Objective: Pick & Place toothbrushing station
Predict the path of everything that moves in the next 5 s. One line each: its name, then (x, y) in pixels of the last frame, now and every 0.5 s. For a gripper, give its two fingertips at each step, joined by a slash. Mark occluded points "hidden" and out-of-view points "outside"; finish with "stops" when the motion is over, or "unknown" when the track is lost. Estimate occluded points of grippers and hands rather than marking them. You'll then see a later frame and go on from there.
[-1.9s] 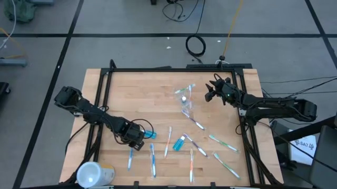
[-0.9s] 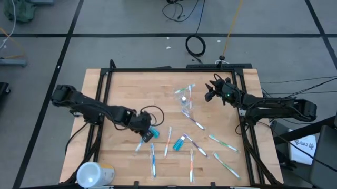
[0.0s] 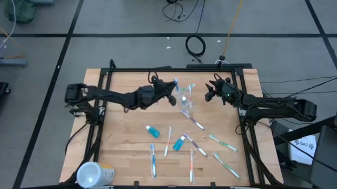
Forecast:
robot's left gripper: (177, 81)/(177, 82) (176, 81)/(177, 82) (175, 82)/(177, 84) (174, 83)/(177, 87) (166, 81)/(172, 88) (156, 103)/(160, 110) (152, 119)/(152, 127) (149, 124)/(146, 132) stops

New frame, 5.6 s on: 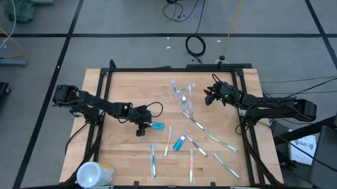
small blue mouthwash bottle: (156, 126) (162, 122) (162, 121) (162, 121) (163, 121) (167, 115) (173, 97) (177, 109) (180, 119) hidden hidden
robot's left gripper: (151, 123)/(151, 127) (155, 121)/(155, 125) (156, 120)/(156, 124) (156, 120)/(156, 124) (156, 120)/(156, 124) (164, 112)/(163, 116) (172, 100)/(171, 103) (177, 95)/(177, 100) (175, 103)/(176, 107) (179, 118)/(177, 125) (186, 118)/(183, 126)

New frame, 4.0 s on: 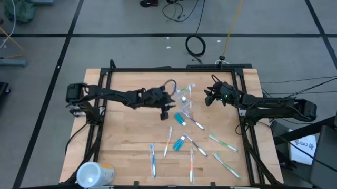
small blue mouthwash bottle: (180, 119) hidden hidden hidden hidden hidden (179, 90) (180, 91) (181, 92) (182, 94) (182, 96)
robot's left gripper: (175, 103)/(176, 107) (179, 118)/(177, 125) (186, 118)/(183, 126) (187, 120)/(183, 127) (182, 123)/(180, 127) (180, 119)/(179, 122) (186, 92)/(186, 95) (187, 88)/(188, 91) stops

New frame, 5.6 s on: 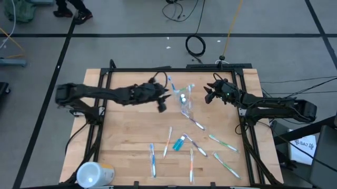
purple toothbrush: (193, 120) (193, 120) (193, 120) (193, 120) (193, 120) (193, 120) (193, 120) (193, 120) hidden (189, 126) (189, 131)
robot's left gripper: (169, 90)/(170, 95) (149, 92)/(151, 96) (150, 96)/(152, 100) (152, 97)/(154, 102) (152, 98)/(154, 102) (152, 98)/(154, 101) (152, 100)/(154, 104) stops
robot's right gripper: (204, 87)/(207, 84) (199, 94)/(201, 92) (192, 103)/(193, 100) (180, 116)/(181, 113) (188, 124)/(189, 121) (187, 119)/(189, 116) (191, 120)/(192, 117) (186, 120)/(188, 117) (188, 121)/(189, 119) (187, 128)/(187, 128) (184, 130)/(184, 130)

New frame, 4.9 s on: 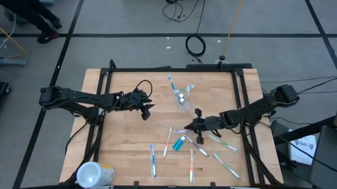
purple toothbrush: (189, 131) (189, 131) (190, 129) (190, 128) (190, 127) (190, 124) (187, 113) (184, 101) (184, 95) (187, 98) (188, 101)
robot's right gripper: (185, 128)/(185, 128) (180, 130)/(180, 126) (181, 132)/(181, 127) (182, 130)/(182, 128) (181, 129)/(181, 128) (179, 127)/(179, 126) (175, 111)/(175, 111) (177, 90)/(177, 89) (181, 87)/(182, 87) (186, 92)/(186, 92) (186, 95)/(187, 95)

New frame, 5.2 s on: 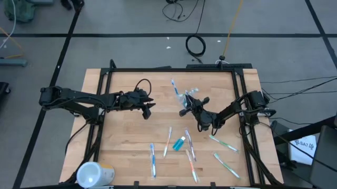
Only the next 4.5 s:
robot's left gripper: (154, 100)/(156, 104) (154, 100)/(156, 104) (154, 100)/(156, 104) (154, 100)/(156, 104) (154, 100)/(156, 104) (154, 100)/(156, 104) (154, 100)/(156, 104) (154, 103)/(156, 107) (154, 123)/(155, 127) (156, 129)/(158, 133)
robot's right gripper: (186, 95)/(187, 95) (184, 96)/(189, 94) (185, 93)/(188, 91) (187, 93)/(188, 93) (191, 101)/(191, 101) (194, 104)/(194, 103) (193, 103)/(196, 101) (200, 96)/(205, 93) (205, 94)/(210, 91) (207, 93)/(212, 90)

